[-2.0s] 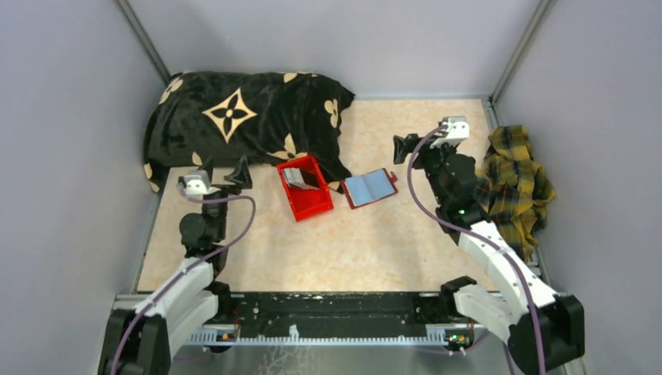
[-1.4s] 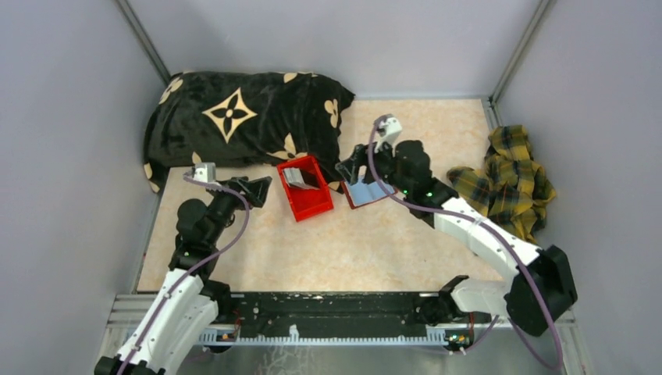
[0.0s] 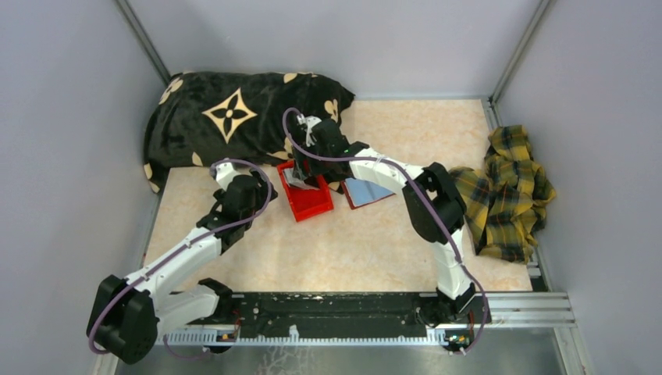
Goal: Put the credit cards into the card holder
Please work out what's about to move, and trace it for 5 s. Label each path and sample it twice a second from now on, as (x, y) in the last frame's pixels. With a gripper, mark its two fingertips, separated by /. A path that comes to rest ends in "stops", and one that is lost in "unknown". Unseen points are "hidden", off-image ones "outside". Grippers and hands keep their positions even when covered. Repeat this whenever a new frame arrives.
red plastic bin: (305, 187) (303, 189) (300, 190) (291, 194) stops
stack of credit cards: (300, 179) (298, 179) (296, 180) (285, 184) (283, 185) (284, 184) hidden hidden hidden hidden hidden
black credit card: (309, 179) (307, 180) (304, 181) (294, 183) hidden hidden (329, 180) (331, 191) (328, 197) stops
robot's left gripper: (246, 198)/(269, 184) (246, 203)/(268, 188) (246, 204)/(268, 190) (247, 203)/(269, 189) (251, 190)/(274, 178) (278, 176)/(297, 166) (310, 197)/(323, 180) (319, 203)/(326, 181) (326, 204)/(330, 186) (329, 202)/(330, 197) (331, 202)/(331, 202)
robot's right gripper: (293, 175)/(309, 169) (294, 181)/(305, 177) (291, 181)/(298, 178) (296, 176)/(296, 176) (305, 168)/(305, 168) (338, 177)/(338, 177) (344, 191)/(344, 191) (339, 200)/(339, 200) (330, 206)/(330, 206) (329, 208)/(329, 208) (330, 213)/(332, 211)

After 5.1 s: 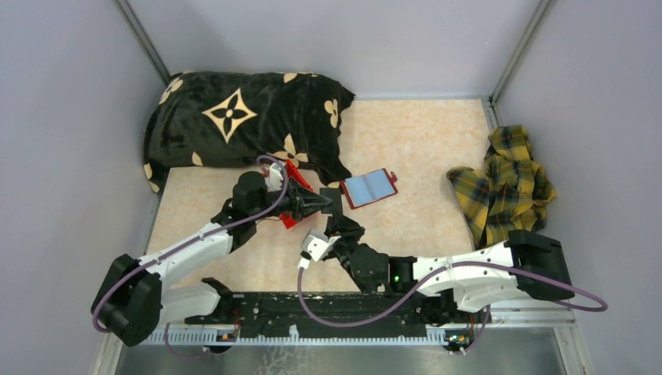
black credit card: (331, 201) (335, 186) (348, 181) (357, 186) (360, 187) (361, 186) (362, 185) (363, 186) stops
robot's left gripper: (331, 200)/(331, 200) (335, 187)/(335, 187) (349, 180)/(349, 180) (358, 186)/(358, 186) (361, 187)/(361, 187) stops
robot's right gripper: (329, 214)/(333, 210) (340, 210)/(356, 198) (380, 168)/(398, 168) (386, 170)/(397, 171) (385, 173)/(395, 174) (384, 171)/(390, 172) stops

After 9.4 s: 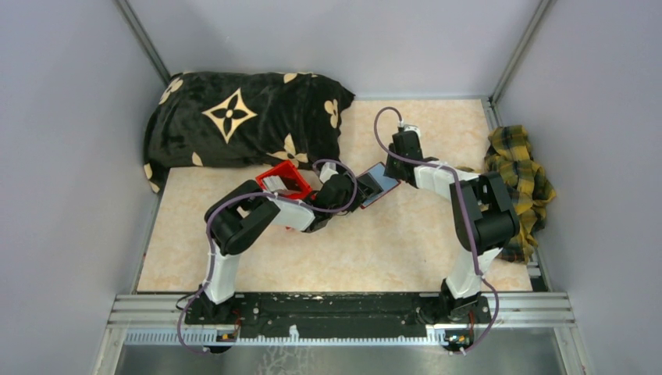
robot's left gripper: (366, 197)/(373, 190) (362, 196)/(368, 190) (357, 193)/(362, 190) (353, 192)/(356, 189) (350, 190)/(353, 188) (351, 184)/(351, 183) (350, 183)/(350, 183) (352, 183)/(352, 183) (355, 185)/(355, 185) stops

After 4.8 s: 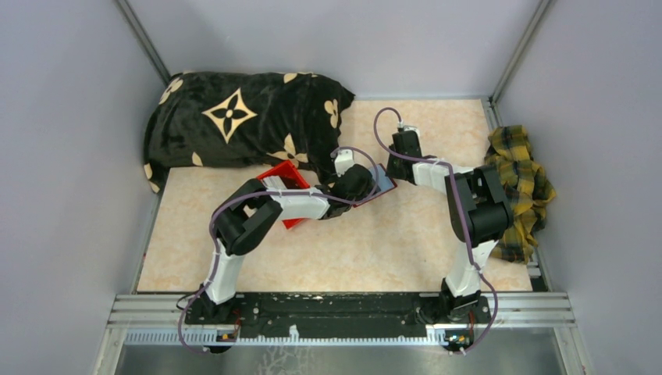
robot's left gripper: (359, 186)/(359, 186) (361, 184)/(362, 184) (366, 180)/(366, 179) (361, 183)/(366, 183) (361, 182)/(368, 181) (367, 176)/(373, 174) (357, 186)/(361, 185) stops

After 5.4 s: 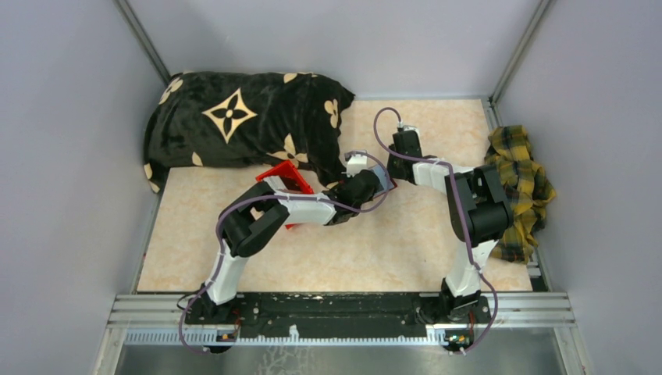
robot's left gripper: (362, 184)/(363, 184) (359, 186)/(360, 186) (360, 186)/(360, 186) (364, 185)/(364, 185) (367, 182)/(368, 182) (369, 181)/(370, 181) (348, 171)/(356, 171) (313, 186)/(334, 182) (288, 207)/(309, 196) (269, 222)/(286, 207) (265, 220)/(283, 205)
robot's right gripper: (388, 172)/(392, 172) (388, 172)/(392, 172) (388, 172)/(392, 172) (388, 172)/(392, 172) (388, 172)/(392, 172) (387, 172)/(391, 173) (382, 171)/(387, 171) (351, 154)/(364, 151) (294, 157)/(305, 151) (280, 173)/(291, 167) (282, 181)/(292, 175)

